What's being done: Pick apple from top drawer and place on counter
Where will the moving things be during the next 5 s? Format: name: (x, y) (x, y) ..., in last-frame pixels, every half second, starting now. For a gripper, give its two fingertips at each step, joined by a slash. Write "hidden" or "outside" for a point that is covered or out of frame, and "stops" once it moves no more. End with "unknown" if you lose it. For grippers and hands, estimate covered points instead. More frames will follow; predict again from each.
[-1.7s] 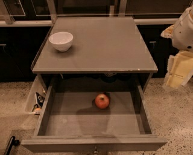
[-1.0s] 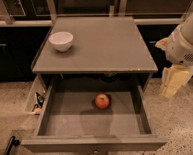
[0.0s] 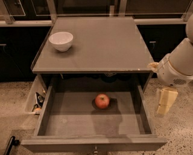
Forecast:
robot gripper: (148, 66)/(159, 116) (144, 75)/(150, 123) (138, 80)/(138, 126) (134, 81)/(128, 125) (134, 79)/(127, 122) (130, 78)/(123, 120) (123, 78)/(114, 118) (114, 79)/(108, 117) (108, 82)/(105, 119) (104, 85)/(102, 121) (102, 89)/(101, 119)

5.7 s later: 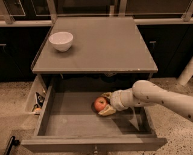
red apple: (101, 104) (102, 105) (102, 105) (104, 102) (110, 91) (117, 80) (128, 57) (129, 56) (125, 48) (121, 36) (117, 28)
robot gripper: (101, 95)/(99, 114) (101, 96)/(99, 114) (102, 96)/(100, 115) (104, 93)/(102, 112) (110, 82)/(108, 101) (115, 70)/(114, 91) (127, 46)/(125, 67) (128, 45)/(125, 67) (125, 38)/(122, 59) (120, 26)/(117, 46) (117, 18)/(113, 38)

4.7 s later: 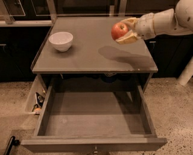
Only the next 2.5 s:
red apple: (120, 32) (116, 30) (112, 35) (110, 42) (110, 44) (110, 45)
robot gripper: (120, 22)/(116, 41) (116, 21)/(113, 39) (112, 27)/(110, 44) (109, 33)/(109, 50) (108, 36)/(108, 52) (108, 37)/(108, 53)

